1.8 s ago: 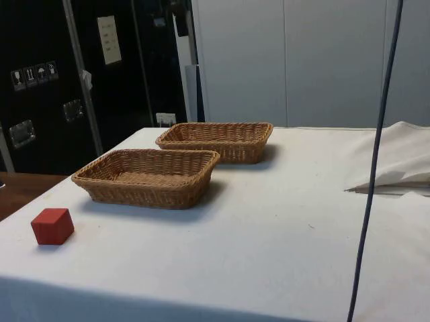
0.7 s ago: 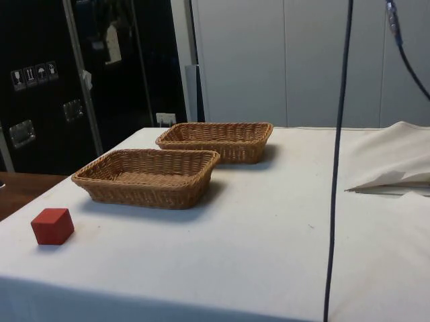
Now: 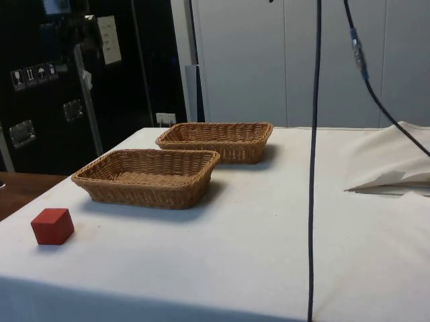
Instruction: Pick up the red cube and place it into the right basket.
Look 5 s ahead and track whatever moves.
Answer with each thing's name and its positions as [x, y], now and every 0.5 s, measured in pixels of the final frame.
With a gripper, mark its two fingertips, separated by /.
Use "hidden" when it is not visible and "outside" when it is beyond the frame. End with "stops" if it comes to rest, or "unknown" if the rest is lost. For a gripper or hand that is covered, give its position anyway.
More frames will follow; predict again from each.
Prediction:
black two-finger gripper: [63, 75]/[91, 68] [39, 99]/[70, 89] [24, 136]/[55, 121] [9, 173]/[41, 154] [9, 194]/[42, 174] [11, 206]/[44, 187] [15, 213]/[46, 195] [20, 222]/[50, 204] [26, 233]/[54, 214] [30, 242]/[55, 221] [35, 244]/[54, 226]

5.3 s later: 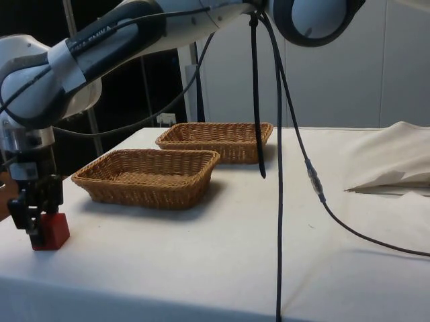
red cube: [50, 231] [50, 207] [53, 182] [56, 158] [56, 139] [57, 131] [59, 129] [61, 130] [62, 130] [65, 129] [67, 128]
black two-finger gripper: [38, 243]/[51, 229] [39, 219]/[52, 205] [41, 194]/[55, 180] [44, 168]/[58, 156] [43, 149]/[57, 137] [43, 140]/[58, 129] [45, 139]/[60, 127] [47, 139]/[62, 128] [49, 140]/[63, 128] [52, 139]/[66, 127] [55, 138]/[68, 127]

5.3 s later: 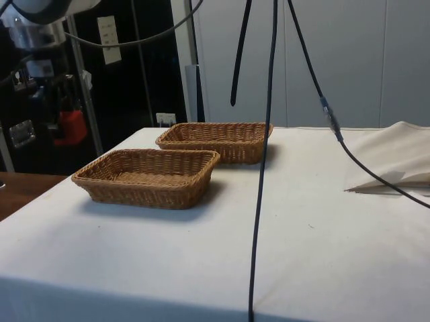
red cube: [69, 127] [79, 129] [91, 130] [98, 125] [97, 125] [96, 125] [98, 124] [103, 123] [110, 122] [115, 120] [132, 142]
black two-finger gripper: [57, 138]/[70, 126] [68, 139]/[81, 128] [81, 140]/[93, 129] [89, 135]/[99, 124] [89, 134]/[99, 123] [87, 133]/[98, 123] [88, 132]/[100, 122] [94, 131]/[105, 121] [100, 129]/[112, 120] [105, 128]/[117, 118] [124, 151]/[133, 140]

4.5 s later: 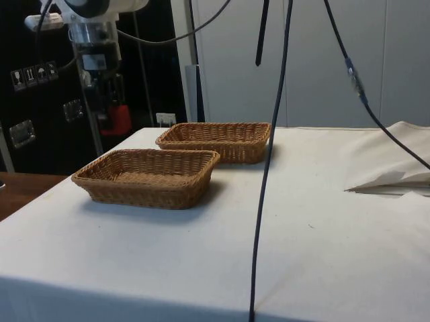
red cube: [115, 120] [132, 142] [144, 131] [157, 119] [175, 114] [198, 118] [218, 122] [227, 126] [230, 134] stops
black two-finger gripper: [105, 128]/[117, 118] [124, 151]/[133, 140] [137, 139]/[146, 129] [150, 126]/[158, 117] [168, 121]/[176, 112] [193, 126]/[199, 117] [213, 130]/[218, 121] [222, 134]/[227, 125] [225, 142]/[230, 132] [225, 136]/[231, 127] [225, 127]/[232, 119]

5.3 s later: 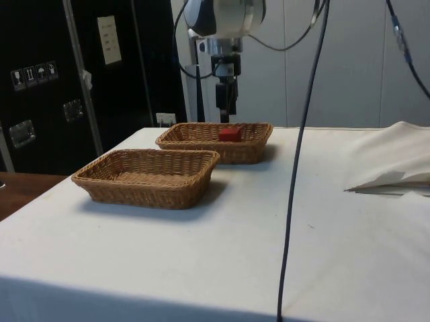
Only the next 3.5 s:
black two-finger gripper: [225, 122]/[232, 113] [213, 107]/[220, 99] [204, 97]/[209, 90] [193, 91]/[198, 84] [182, 91]/[187, 85] [174, 96]/[179, 91] [172, 108]/[182, 100] [171, 115]/[183, 106]

